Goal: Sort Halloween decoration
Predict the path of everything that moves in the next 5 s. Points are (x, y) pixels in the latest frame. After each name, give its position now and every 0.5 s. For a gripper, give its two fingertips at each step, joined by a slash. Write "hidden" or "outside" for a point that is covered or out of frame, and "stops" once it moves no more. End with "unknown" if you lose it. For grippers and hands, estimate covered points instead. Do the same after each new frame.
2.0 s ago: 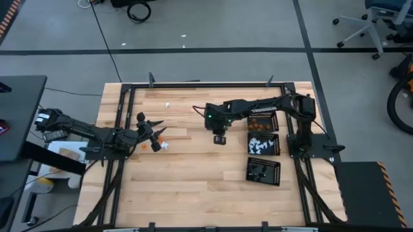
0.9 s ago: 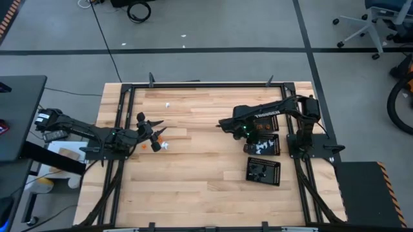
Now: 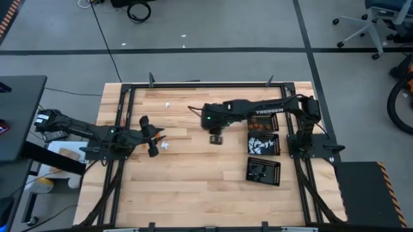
small white ghost: (166, 146) (166, 146) (166, 146) (165, 146) (165, 146) (164, 146) (163, 145) (162, 144) (161, 149) stops
robot's left gripper: (164, 130)/(166, 136) (161, 124)/(164, 129) (159, 121)/(162, 126) (158, 120)/(161, 125) (158, 120)/(161, 125) (161, 128)/(163, 133) (157, 118)/(160, 123) (154, 114)/(158, 118) (153, 112)/(157, 116) (154, 113)/(158, 117) (151, 110)/(156, 114)
robot's right gripper: (211, 131)/(211, 126) (177, 139)/(177, 134) (164, 148)/(164, 139) (165, 148)/(165, 140) (169, 145)/(169, 141) (169, 147)/(168, 142) (161, 148)/(160, 138) (160, 148)/(159, 139) (165, 154)/(163, 147) (165, 152)/(164, 145) (161, 144)/(160, 138)

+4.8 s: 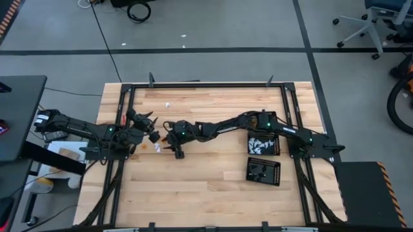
small orange pumpkin: (164, 140) (164, 141) (165, 143) (165, 144) (170, 144) (181, 144) hidden hidden hidden (254, 121) (254, 121)
robot's left gripper: (154, 113)/(158, 117) (152, 110)/(157, 114) (158, 117)/(161, 122) (158, 118)/(161, 123) (157, 118)/(161, 123) (157, 118)/(161, 123) (159, 117)/(163, 122) (164, 118)/(166, 124) (169, 128)/(170, 134) (170, 133)/(171, 139) (166, 114)/(169, 118)
robot's right gripper: (163, 148)/(162, 141) (163, 145)/(162, 139) (164, 147)/(163, 142) (164, 146)/(164, 144) (165, 146)/(164, 143) (186, 149)/(185, 146) (230, 164)/(230, 162) (247, 160)/(248, 157) (258, 129)/(259, 127) (260, 125)/(262, 120) (225, 106)/(227, 101)

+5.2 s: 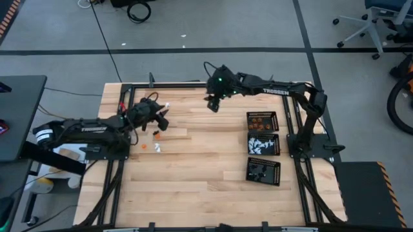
small white ghost: (168, 105) (168, 105) (167, 106) (167, 106) hidden (191, 121) (228, 131) (243, 137) (257, 142) stops
robot's left gripper: (165, 107)/(168, 110) (166, 100)/(171, 103) (167, 102)/(173, 106) (169, 107)/(172, 109) (172, 112)/(173, 112) (191, 121)/(191, 122) (228, 132)/(228, 133) (250, 135)/(250, 137) (257, 142)/(256, 146) (246, 130)/(245, 136) (210, 133)/(210, 139)
robot's right gripper: (205, 100)/(207, 94) (191, 106)/(192, 99) (192, 106)/(193, 100) (192, 106)/(193, 100) (193, 103)/(195, 97) (209, 102)/(211, 96) (228, 101)/(231, 95) (234, 91)/(237, 85) (232, 92)/(236, 86) (231, 87)/(235, 80) (214, 103)/(217, 96)

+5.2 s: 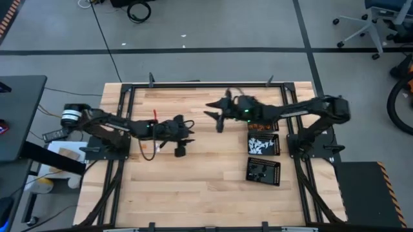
robot's left gripper: (195, 134)/(196, 139) (169, 131)/(171, 136) (164, 131)/(166, 136) (159, 134)/(161, 140) (154, 128)/(159, 134) (162, 134)/(166, 139) (164, 133)/(167, 139) (155, 134)/(161, 138) (159, 133)/(166, 136) (160, 138)/(166, 141) (165, 139)/(165, 139)
robot's right gripper: (205, 111)/(207, 104) (189, 120)/(190, 113) (188, 122)/(189, 115) (189, 121)/(189, 114) (190, 122)/(190, 115) (190, 122)/(190, 115) (190, 122)/(190, 115) (190, 122)/(190, 115) (190, 127)/(189, 119) (191, 125)/(190, 118) (194, 121)/(194, 114)

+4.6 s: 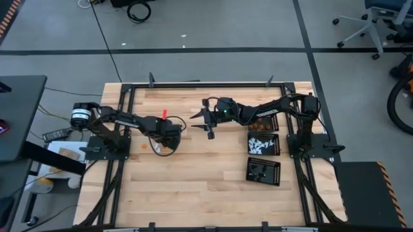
small black decoration: hidden hidden hidden (237, 128) (248, 144) (255, 168) (256, 171) stops
robot's left gripper: (161, 138)/(166, 141) (170, 137)/(171, 137) (198, 134)/(198, 135) (232, 131)/(232, 132) (247, 143)/(247, 144) (255, 169)/(254, 170) (257, 161)/(254, 169) (230, 151)/(228, 158) (181, 144)/(182, 151) (167, 143)/(168, 149) (164, 144)/(166, 150)
robot's right gripper: (191, 126)/(190, 119) (198, 120)/(197, 113) (218, 116)/(220, 109) (239, 109)/(242, 103) (255, 98)/(260, 92) (264, 90)/(269, 84) (264, 91)/(269, 85) (260, 94)/(265, 88) (232, 113)/(235, 106) (219, 111)/(221, 104) (215, 113)/(216, 106)

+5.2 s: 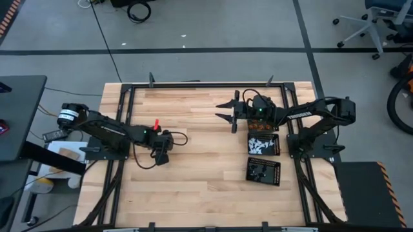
robot's left gripper: (164, 145)/(165, 150) (168, 146)/(168, 149) (188, 142)/(188, 144) (196, 148)/(197, 151) (198, 148)/(200, 157) (198, 151)/(199, 154) (199, 151)/(199, 151) (201, 149)/(201, 150) (210, 142)/(210, 143) (231, 123)/(231, 123) (255, 116)/(255, 116)
robot's right gripper: (215, 114)/(216, 106) (215, 114)/(216, 106) (221, 104)/(223, 97) (220, 106)/(221, 99) (218, 108)/(219, 102) (218, 109)/(219, 102) (218, 109)/(219, 102) (218, 109)/(219, 102) (218, 109)/(219, 102) (230, 103)/(232, 95) (240, 98)/(243, 90)

